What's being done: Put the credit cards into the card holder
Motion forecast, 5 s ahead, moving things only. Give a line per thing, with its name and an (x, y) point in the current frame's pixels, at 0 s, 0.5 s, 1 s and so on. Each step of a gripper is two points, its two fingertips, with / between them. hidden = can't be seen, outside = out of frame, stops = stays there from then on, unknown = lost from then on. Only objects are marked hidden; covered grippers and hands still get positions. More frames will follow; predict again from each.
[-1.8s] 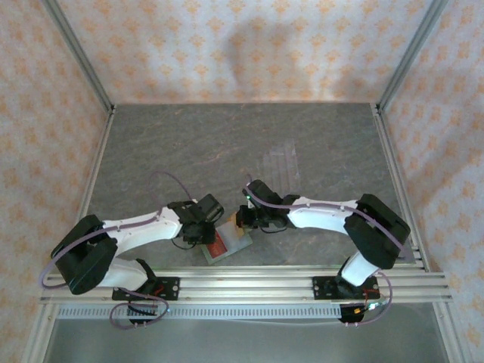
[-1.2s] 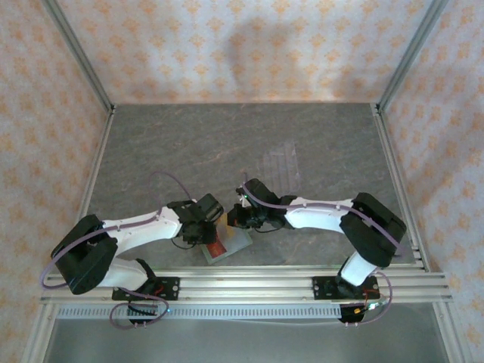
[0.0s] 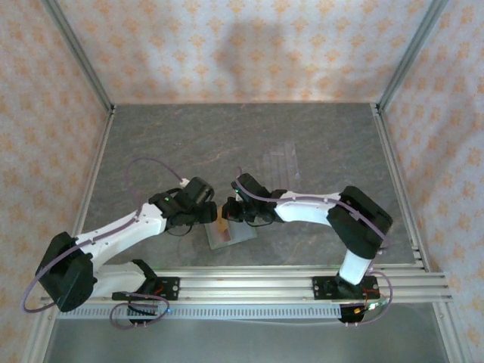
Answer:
orange credit card: (223, 219) (222, 220) (222, 220) (236, 208) (246, 209) (249, 210) (244, 211) (235, 212) (228, 213) stops
robot's left gripper: (195, 213)/(211, 212) (198, 221)/(211, 220) (201, 224)/(209, 224) (202, 224)/(209, 223) (202, 224)/(210, 223) (202, 224)/(210, 223) (203, 224)/(210, 224) (203, 224)/(210, 224) (201, 223)/(211, 222) (187, 225)/(202, 223) (195, 226)/(208, 225)
robot's right gripper: (223, 215)/(223, 215) (220, 217)/(220, 217) (222, 216)/(222, 216) (236, 200)/(236, 200) (248, 206)/(248, 206) (251, 204)/(251, 204) (248, 205)/(248, 205) (241, 205)/(241, 205) (230, 210)/(230, 210) stops

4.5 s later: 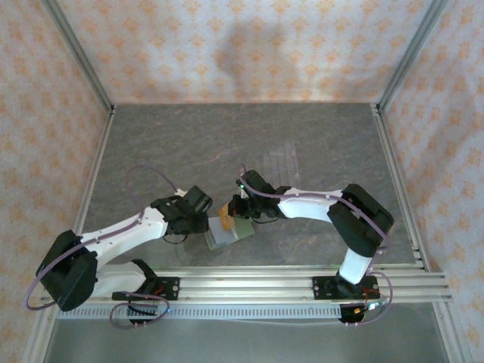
orange credit card: (227, 216) (226, 216) (230, 213) (234, 211) (241, 212) (247, 213) (253, 212) (259, 197) (243, 203) (232, 209) (228, 213)
robot's left gripper: (187, 225)/(202, 223) (195, 226)/(208, 225) (193, 226)/(208, 225) (195, 220)/(210, 220) (196, 223)/(210, 224) (205, 220)/(220, 221) (213, 212)/(230, 214) (220, 206)/(242, 208) (218, 210)/(226, 210) (207, 223)/(214, 224) (207, 224)/(214, 224)
robot's right gripper: (230, 212)/(230, 212) (228, 211)/(228, 211) (231, 208)/(231, 208) (236, 204)/(236, 204) (245, 207)/(245, 207) (249, 208)/(249, 208) (256, 205)/(256, 205) (261, 192)/(261, 192) (244, 198)/(244, 198) (235, 203)/(235, 203) (231, 208)/(231, 208)

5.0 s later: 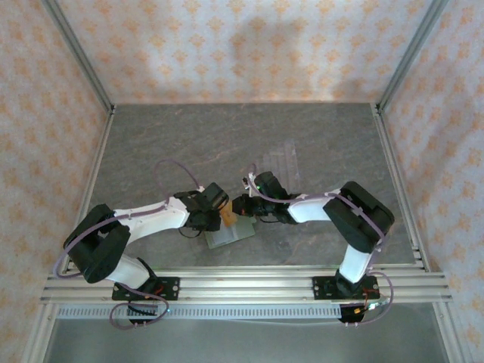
orange credit card: (228, 213) (227, 213) (229, 217) (231, 223) (231, 226) (228, 228) (226, 228) (224, 230) (223, 231) stops
robot's left gripper: (207, 224)/(214, 224) (207, 224)/(213, 224) (207, 224)/(213, 224) (206, 224)/(213, 224) (207, 224)/(213, 224) (207, 224)/(213, 224) (206, 224)/(214, 224) (205, 224)/(206, 224) (201, 232)/(201, 232) stops
robot's right gripper: (231, 208)/(231, 208) (229, 208)/(229, 208) (233, 213)/(233, 213) (237, 220)/(237, 220) (237, 224)/(237, 224) (233, 224)/(233, 224) (230, 225)/(230, 225) (228, 225)/(228, 225) (227, 226)/(227, 226) (225, 227)/(225, 227) (222, 225)/(229, 227)

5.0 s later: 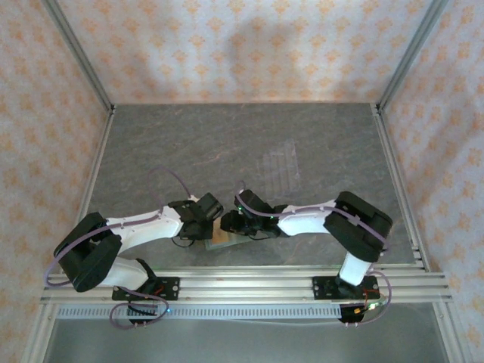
green card holder: (228, 231) (228, 231) (228, 231) (235, 228) (231, 228) (225, 226) (232, 221) (234, 219) (232, 221) stops
robot's left gripper: (202, 233)/(202, 233) (202, 233)/(202, 233) (202, 233)/(202, 233) (204, 232)/(204, 232) (204, 232)/(204, 232) (203, 231)/(207, 230) (194, 217)/(201, 215) (208, 200)/(216, 199) (222, 206)/(226, 205) (219, 217)/(222, 216) (218, 218)/(221, 217)
robot's right gripper: (222, 225)/(229, 227) (235, 207)/(251, 206) (249, 219)/(258, 218) (261, 210)/(261, 210) (234, 208)/(234, 208) (215, 218)/(215, 218) (214, 223)/(226, 226) (240, 202)/(248, 204) (240, 221)/(247, 221) (239, 213)/(250, 214) (236, 206)/(249, 206)

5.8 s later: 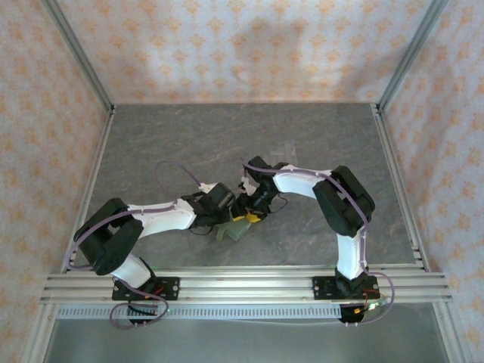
green card holder: (234, 225) (232, 225) (252, 205) (250, 210) (239, 223) stops
robot's left gripper: (219, 217)/(221, 216) (219, 215)/(221, 215) (198, 214)/(207, 213) (173, 214)/(184, 211) (168, 215)/(179, 212) (222, 210)/(229, 210) (228, 226)/(235, 227) stops
robot's right gripper: (234, 220)/(245, 222) (240, 223)/(240, 223) (261, 184)/(261, 184) (260, 208)/(261, 208) (225, 225)/(239, 219) (256, 216)/(267, 215) (253, 218)/(262, 218) (251, 215)/(257, 215) (254, 218)/(258, 218) (253, 219)/(253, 219) (244, 221)/(244, 221)

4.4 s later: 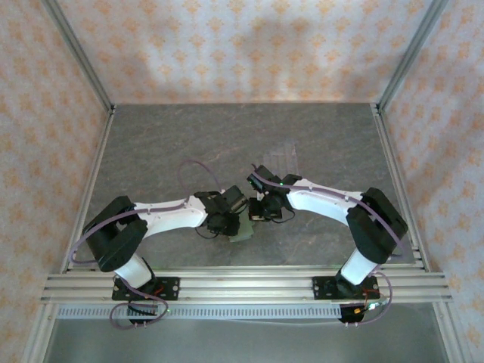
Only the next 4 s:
robot's left gripper: (228, 229)/(233, 230) (228, 229)/(233, 230) (228, 229)/(233, 230) (227, 230)/(233, 230) (224, 228)/(231, 229) (162, 186)/(192, 181) (122, 180)/(148, 170) (133, 178)/(159, 171) (138, 173)/(164, 167)
robot's right gripper: (255, 219)/(255, 219) (245, 220)/(245, 220) (241, 221)/(241, 221) (241, 222)/(241, 222) (235, 217)/(241, 218) (254, 180)/(281, 181) (312, 172)/(340, 174) (325, 156)/(352, 160) (321, 172)/(348, 175)

